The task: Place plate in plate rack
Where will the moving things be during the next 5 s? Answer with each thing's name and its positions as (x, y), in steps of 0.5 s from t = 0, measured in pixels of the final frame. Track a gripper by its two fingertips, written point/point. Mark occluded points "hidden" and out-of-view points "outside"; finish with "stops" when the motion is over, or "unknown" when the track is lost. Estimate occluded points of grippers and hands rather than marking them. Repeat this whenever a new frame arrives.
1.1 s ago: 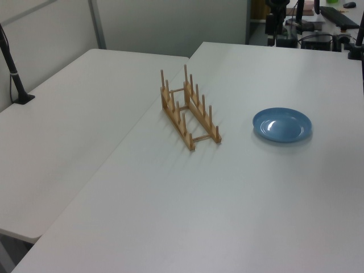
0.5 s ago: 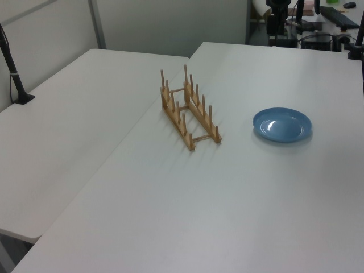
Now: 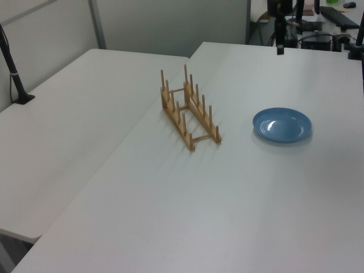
blue plate: (282, 125) (282, 125) (282, 125) (281, 124) (271, 120) (264, 98) (243, 67) (211, 55) (196, 53) (191, 49) (188, 49)
gripper: (280, 44)/(280, 54) (281, 74)/(285, 84) (276, 97)/(279, 105) (274, 108)/(275, 114) (269, 101)/(269, 102) (265, 81)/(265, 82) (251, 43)/(251, 44) (222, 35)/(222, 35) (213, 33)/(212, 33) (210, 27)/(209, 28) (207, 30)/(206, 30)

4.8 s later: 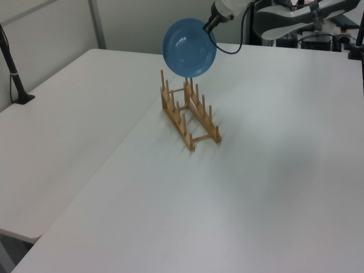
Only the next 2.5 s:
blue plate: (189, 48) (185, 51) (181, 57) (178, 67) (181, 81) (181, 81)
gripper: (209, 27)/(208, 28) (203, 32)/(203, 33) (200, 36)/(199, 37) (195, 44)/(195, 45) (199, 40)/(191, 52) (205, 32)/(187, 44)

